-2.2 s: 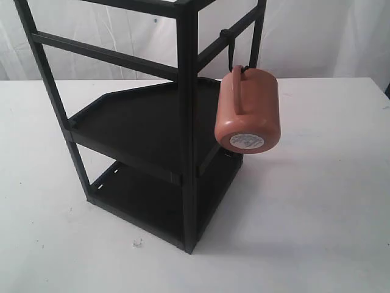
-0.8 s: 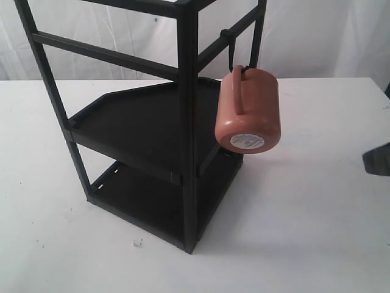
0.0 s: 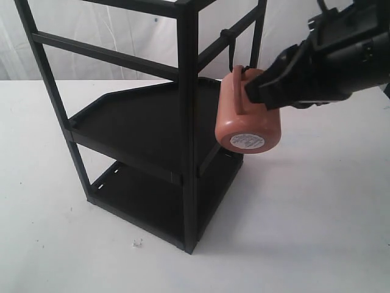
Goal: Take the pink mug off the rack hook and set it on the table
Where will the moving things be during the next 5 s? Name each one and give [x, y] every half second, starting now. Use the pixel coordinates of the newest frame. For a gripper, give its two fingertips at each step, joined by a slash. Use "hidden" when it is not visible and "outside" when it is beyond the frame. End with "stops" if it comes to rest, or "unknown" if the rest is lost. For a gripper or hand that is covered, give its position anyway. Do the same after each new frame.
pink mug: [248, 110] [249, 112] [250, 113] [252, 108] [257, 98] [273, 97] [297, 101] [312, 114] [294, 132] [287, 145] [286, 155]
robot's right gripper: [243, 95]/[254, 89] [220, 99]/[236, 92] [219, 95]/[234, 90] [216, 94]/[227, 91] [219, 98]/[223, 97] [250, 117]/[254, 115] [287, 110]/[291, 108] [278, 122]/[282, 120] [258, 151]/[261, 149] [255, 161]/[257, 159] [254, 166]/[257, 165]

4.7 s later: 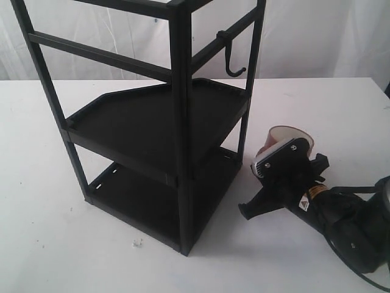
robot's right gripper: [254, 167]/[257, 166] [254, 166]/[257, 165] [251, 171]/[260, 165] [254, 171]/[267, 170] [289, 117]/[289, 117] outside outside outside outside outside outside

